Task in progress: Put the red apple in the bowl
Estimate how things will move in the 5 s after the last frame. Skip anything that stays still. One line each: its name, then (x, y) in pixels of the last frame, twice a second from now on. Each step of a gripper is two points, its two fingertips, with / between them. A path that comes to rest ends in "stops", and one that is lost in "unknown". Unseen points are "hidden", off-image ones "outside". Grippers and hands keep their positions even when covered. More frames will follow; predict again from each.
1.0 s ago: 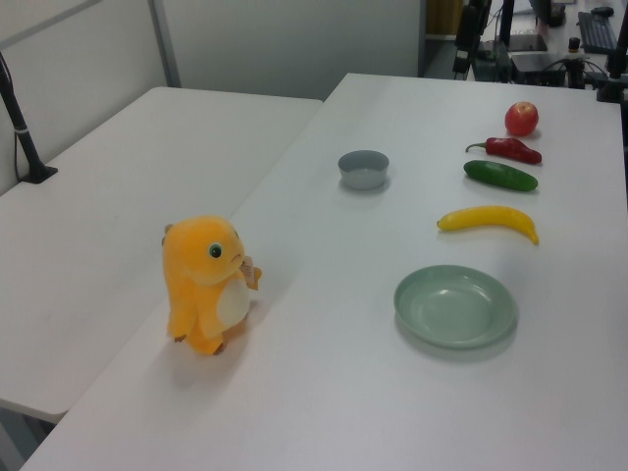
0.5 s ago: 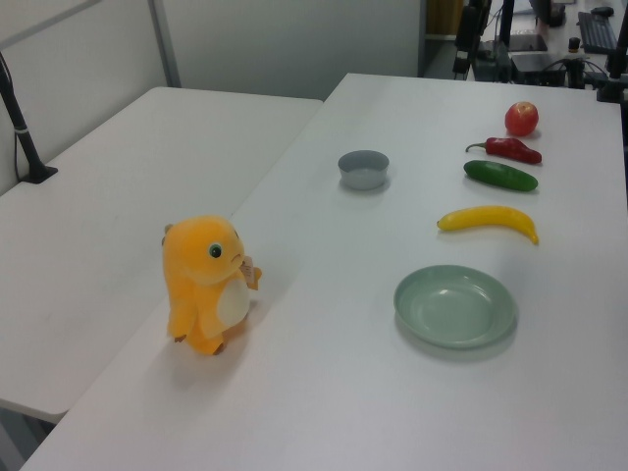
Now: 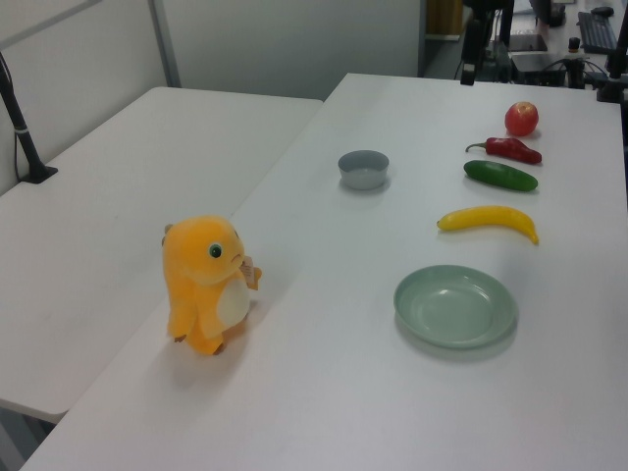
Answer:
red apple: (522, 119) (522, 119) (522, 119) (522, 119) (522, 119) (522, 119) (522, 119) (521, 120) (520, 116) (505, 89) (471, 67)
gripper: (475, 68)/(466, 82) (487, 74)/(479, 88) (513, 52)/(508, 66) (523, 49)/(518, 64) (535, 65)/(533, 82) (528, 89)/(525, 109) (525, 97)/(522, 118) (523, 110)/(521, 128) (523, 108)/(520, 126) (509, 78)/(507, 95) (475, 54)/(468, 68)

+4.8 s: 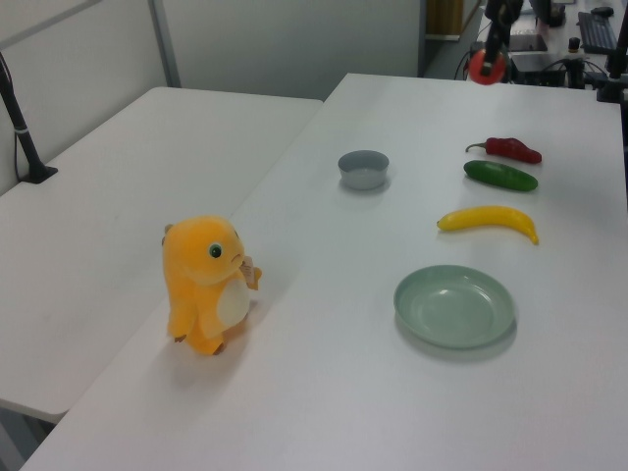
red apple: (487, 67) (444, 68) (404, 97) (375, 124) (363, 147) (364, 154) (360, 163) stops
gripper: (488, 59)/(484, 73) (451, 60)/(442, 72) (411, 86)/(399, 98) (379, 117)/(366, 131) (370, 138)/(358, 153) (370, 145)/(359, 160) (372, 143)/(359, 161) (372, 134)/(357, 152) (393, 97)/(378, 113) (450, 47)/(431, 57) (492, 36)/(472, 44)

